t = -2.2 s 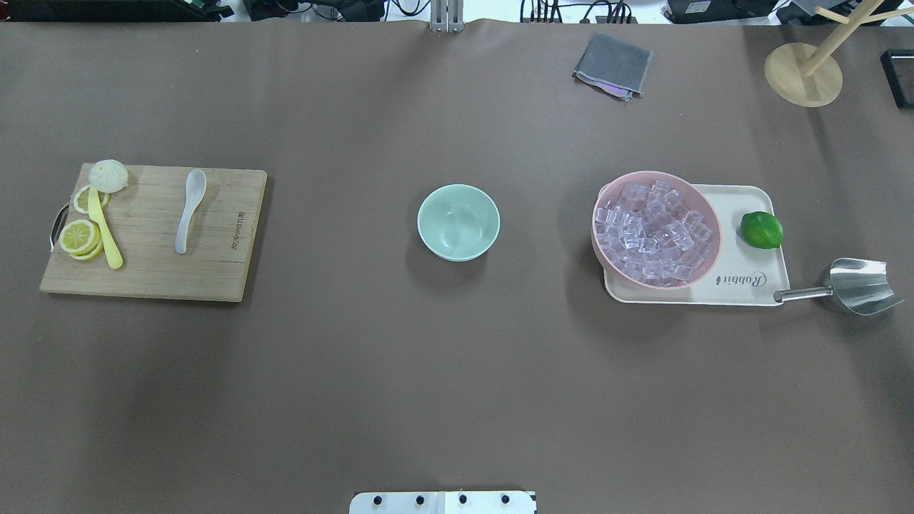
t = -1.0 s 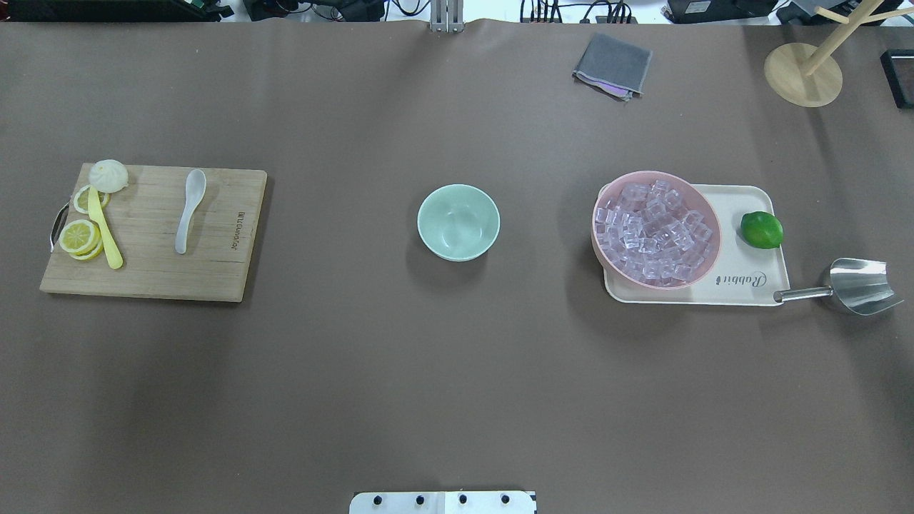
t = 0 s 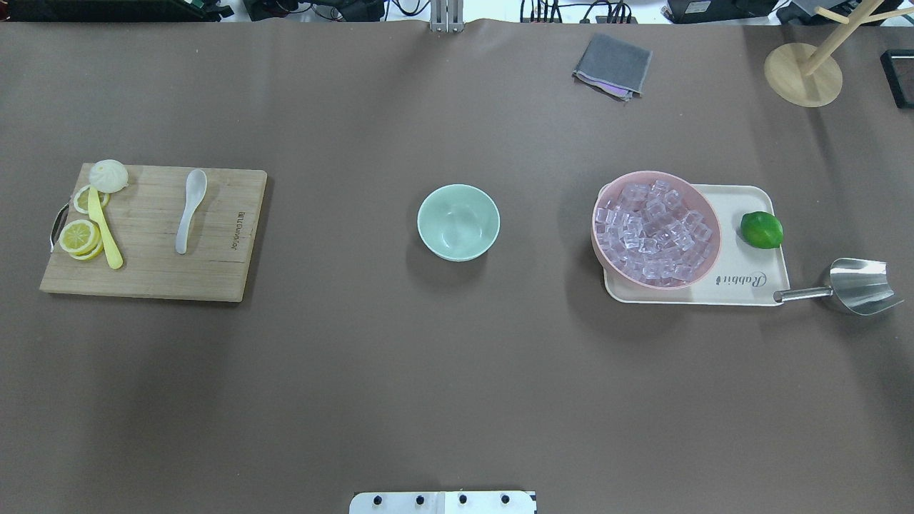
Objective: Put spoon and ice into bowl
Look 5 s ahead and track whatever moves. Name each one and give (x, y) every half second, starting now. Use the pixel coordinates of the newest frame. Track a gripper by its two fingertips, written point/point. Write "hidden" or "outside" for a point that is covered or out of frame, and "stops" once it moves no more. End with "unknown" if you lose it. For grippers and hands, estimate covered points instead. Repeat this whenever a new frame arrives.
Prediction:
robot's left gripper: outside outside outside outside outside outside outside/(16, 130) (70, 138)/(123, 146) (134, 177)/(187, 184) (167, 203)/(206, 208) (173, 212)/(209, 217)
robot's right gripper: outside outside outside outside outside outside outside (910, 168)/outside (899, 168)/outside (890, 168)/outside (889, 168)/outside

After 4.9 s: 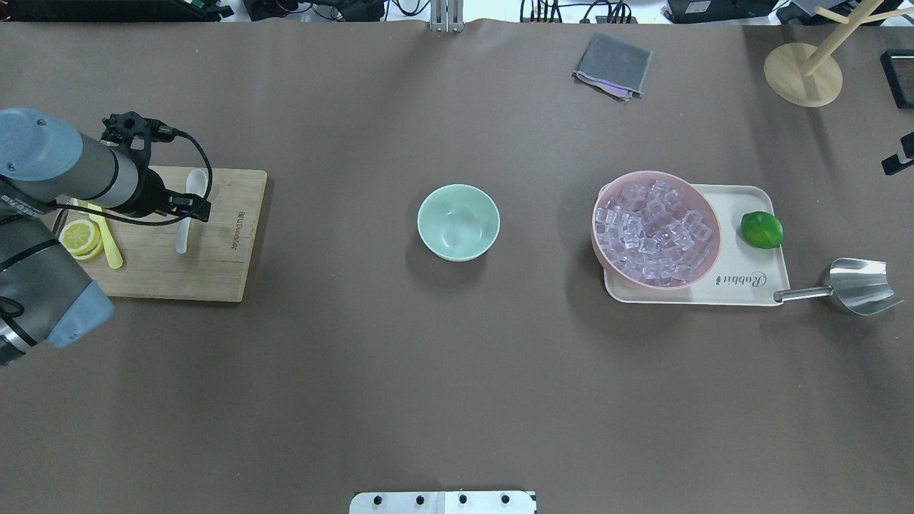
white ceramic spoon: (191, 207) (193, 205) (195, 202) (213, 192) (265, 180) (314, 177) (372, 209) (384, 216) stops
robot's left gripper: (172, 211)/(209, 217) (182, 215)/(204, 218) (191, 215)/(199, 217) (204, 196)/(213, 198) (265, 179)/(275, 179) (315, 188)/(325, 187) (374, 222)/(384, 221) (382, 227)/(391, 226) stops
robot's right gripper: (889, 168)/outside (889, 169)/outside (888, 167)/outside (871, 152)/outside (784, 157)/(840, 164) (665, 184)/(724, 188) (632, 202)/(689, 203) (622, 217)/(666, 215) (615, 219)/(658, 217) (621, 228)/(660, 226) (624, 235)/(653, 233)

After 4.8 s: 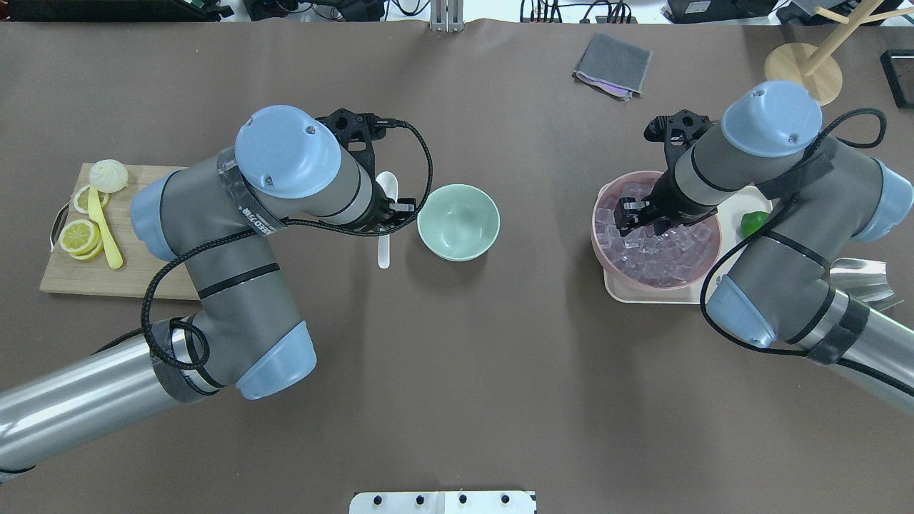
white ceramic spoon: (386, 217) (386, 217) (385, 217) (383, 217) (383, 217) (385, 217) (386, 217) (386, 217) (386, 217) (412, 235) (439, 244)
clear ice cube: (621, 224) (621, 224) (621, 224) (621, 224) (621, 224) (621, 224) (621, 224) (620, 226) (623, 219) (628, 206) (625, 198)
robot's left gripper: (383, 226)/(393, 226) (383, 226)/(393, 225) (381, 227)/(391, 226) (380, 227)/(390, 226) (381, 227)/(391, 227) (383, 227)/(392, 227) (383, 227)/(393, 226) (383, 227)/(393, 226) (383, 227)/(393, 227) (407, 243)/(417, 243) (447, 256)/(456, 256)
robot's right gripper: (623, 231)/(657, 230) (624, 236)/(652, 235) (622, 242)/(652, 241) (619, 250)/(648, 248) (622, 246)/(652, 244) (624, 247)/(654, 245) (624, 248)/(652, 245) (630, 249)/(644, 248) (632, 242)/(645, 241) (640, 227)/(653, 226) (636, 220)/(650, 220)

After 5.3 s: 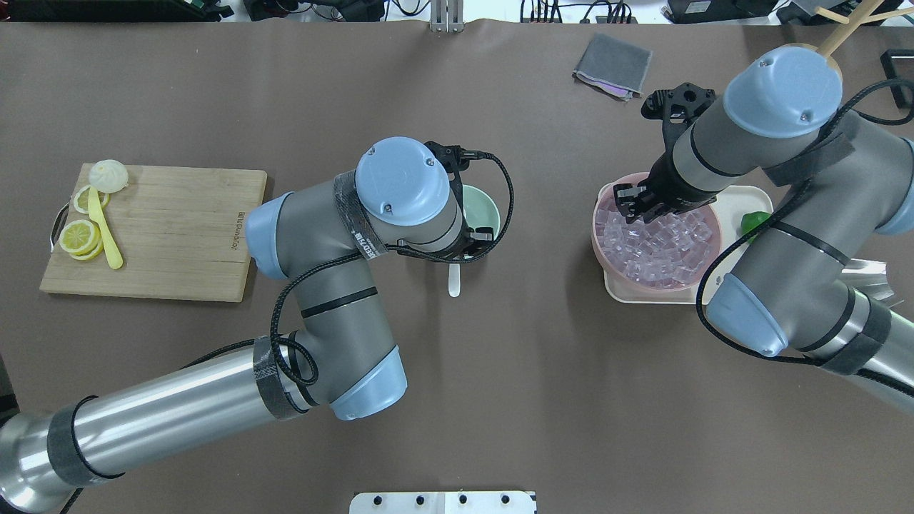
clear ice cube: (621, 196) (599, 190) (552, 190) (491, 193) (441, 198) (449, 209) (456, 221) stops
robot's left gripper: (453, 255)/(463, 254) (445, 241)/(466, 240) (374, 199)/(427, 197) (264, 164)/(321, 169) (233, 149)/(290, 155) (209, 139)/(266, 143) (98, 114)/(159, 112) outside outside outside outside
robot's right gripper: (630, 218)/(643, 217) (611, 213)/(625, 212) (573, 204)/(587, 203) (496, 198)/(509, 198) (457, 211)/(472, 213) (481, 191)/(540, 194) (666, 180)/(731, 171) (855, 192)/outside outside outside outside

